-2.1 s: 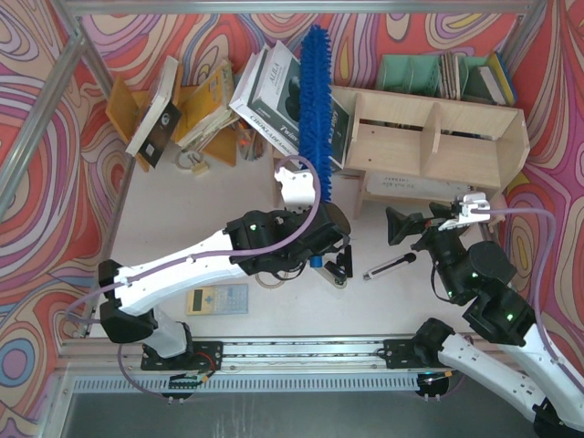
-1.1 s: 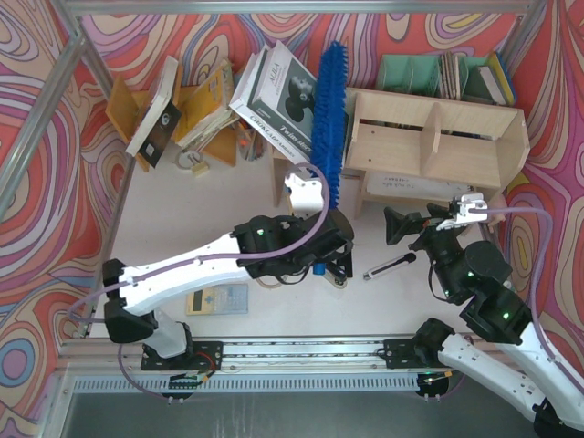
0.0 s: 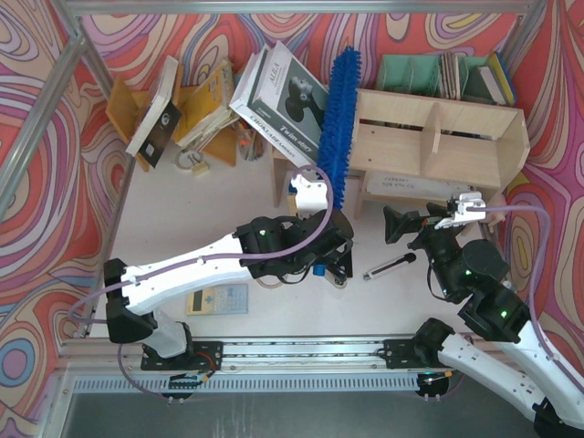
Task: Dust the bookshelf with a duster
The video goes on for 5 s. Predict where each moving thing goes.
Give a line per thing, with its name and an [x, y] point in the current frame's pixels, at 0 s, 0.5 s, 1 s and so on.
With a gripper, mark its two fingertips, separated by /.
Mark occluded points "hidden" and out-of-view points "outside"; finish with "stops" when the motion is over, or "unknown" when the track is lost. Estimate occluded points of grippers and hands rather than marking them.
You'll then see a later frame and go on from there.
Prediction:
blue microfiber duster: [335, 156] [335, 145] [349, 147] [341, 145] [325, 141] [317, 136] [309, 132] [300, 128] [298, 129] [313, 141] [313, 141]
robot's left gripper: [325, 245]/[335, 245] [319, 230]/[330, 230] [345, 240]/[355, 241] [340, 239]/[350, 239] [313, 230]/[324, 230] [297, 218]/[308, 218] [282, 221]/[293, 223] [272, 229]/[281, 233] [253, 210]/[263, 214] [272, 221]/[280, 225] [279, 222]/[287, 226]

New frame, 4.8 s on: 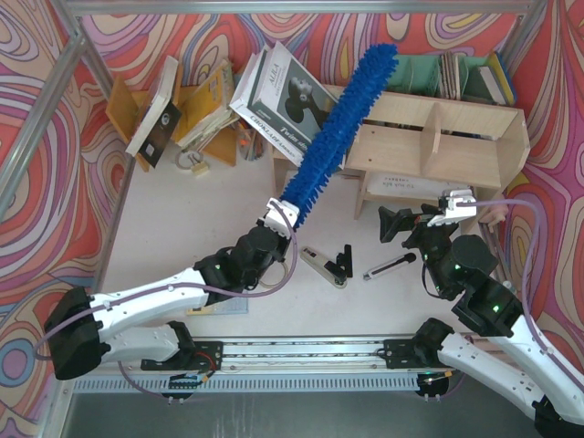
blue microfiber duster: [328, 152] [283, 121] [316, 139] [344, 158] [301, 143] [257, 127] [221, 121] [224, 132] [245, 144] [240, 140] [226, 143]
robot's left gripper: [283, 226]/[291, 231] [258, 208]/[267, 212] [278, 220]/[286, 225] [303, 241]/[311, 245] [286, 213]/[295, 217] [228, 212]/[239, 213] [236, 224]/[245, 223] [237, 226]/[246, 225] [263, 235]/[272, 235] [255, 230]/[264, 230] [250, 230]/[258, 229]

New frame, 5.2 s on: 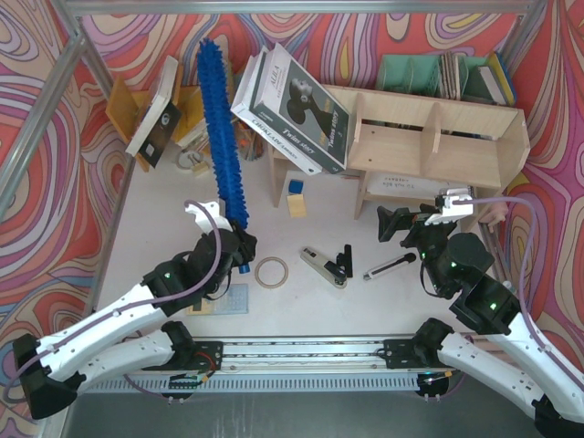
blue microfiber duster: [224, 151] [264, 171] [261, 179] [257, 197] [254, 179] [262, 202] [257, 189] [260, 200] [263, 210] [259, 196] [260, 196]
robot's left gripper: [247, 239]/[256, 237] [272, 247]/[281, 246] [261, 261]/[270, 260] [251, 284]/[259, 284] [255, 268]/[263, 268] [259, 289]/[267, 288] [257, 270]/[266, 269] [260, 291]/[268, 290] [258, 282]/[266, 282] stops

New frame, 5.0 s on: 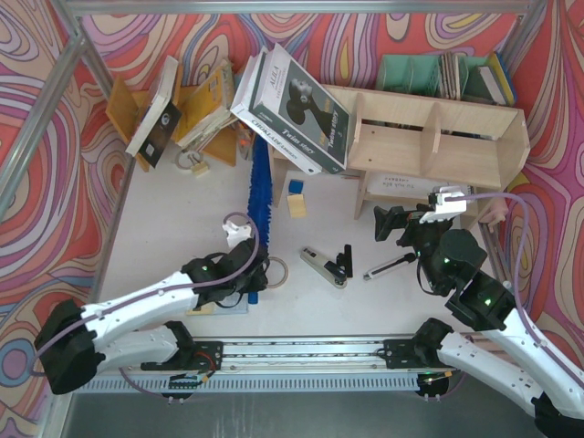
blue microfiber duster: [260, 196] [263, 199] [265, 202] [261, 183] [263, 199] [258, 198] [254, 186] [264, 198] [261, 190] [251, 174] [209, 148]
robot's left gripper: [259, 281]/[267, 280] [262, 270]/[270, 269] [263, 284]/[271, 283] [262, 268]/[270, 268] [260, 293]/[268, 293] [258, 276]/[266, 275] [259, 274]/[267, 273] [264, 289]/[272, 288] [261, 283]/[269, 283] [255, 254]/[263, 254] [231, 245]/[240, 244]

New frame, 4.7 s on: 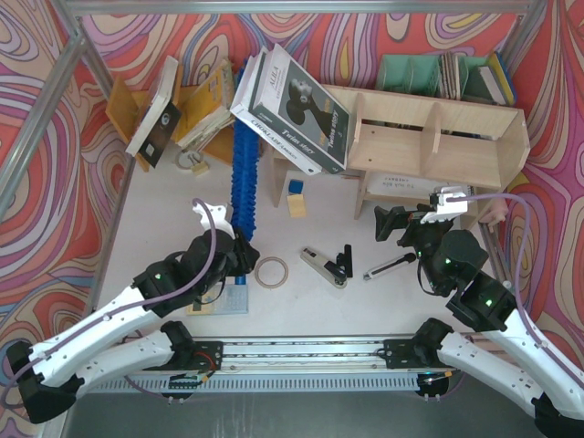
blue microfiber duster: [245, 168] [180, 133] [230, 117] [314, 114] [376, 146] [378, 141] [387, 139] [414, 152] [398, 145] [409, 136] [436, 129]
robot's left gripper: [251, 253]/[259, 252] [213, 233]/[222, 232] [217, 210]/[225, 209] [310, 219]/[320, 222] [348, 247]/[357, 251] [358, 230]/[368, 232] [368, 226]/[378, 227] [393, 245]/[403, 249] [369, 233]/[379, 236] [379, 223]/[389, 226] [402, 223]/[412, 226]
robot's right gripper: [378, 207]/[414, 204] [380, 207]/[416, 204] [401, 184]/[439, 186] [415, 170]/[454, 175] [427, 160]/[467, 169] [436, 164]/[475, 173] [434, 170]/[473, 180] [441, 171]/[480, 182] [445, 172]/[483, 183] [461, 166]/[498, 179] [478, 150]/[517, 163]

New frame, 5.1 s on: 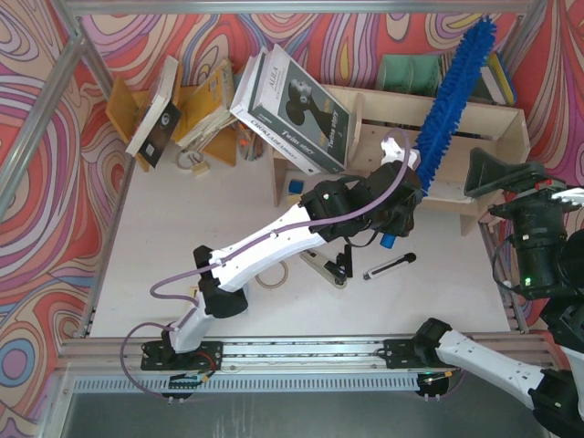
blue microfiber duster: [440, 128] [447, 145] [468, 162] [480, 182] [466, 167] [451, 166] [401, 157] [363, 172] [357, 181] [371, 212] [380, 203]
robot's left gripper: [404, 222]/[414, 225] [416, 234]/[426, 236] [429, 244]/[439, 247] [434, 271]/[443, 276] [416, 250]/[426, 255] [401, 238]/[411, 242] [353, 249]/[362, 254] [332, 257]/[341, 260] [332, 270]/[342, 273] [328, 289]/[338, 294] [332, 282]/[341, 287]
robot's right gripper: [477, 149]/[516, 162] [475, 149]/[514, 162] [473, 152]/[512, 166] [478, 154]/[516, 168] [476, 154]/[515, 169] [479, 157]/[517, 171] [473, 160]/[511, 174] [431, 183]/[469, 193] [429, 186]/[466, 198] [432, 190]/[469, 202] [432, 190]/[469, 203]

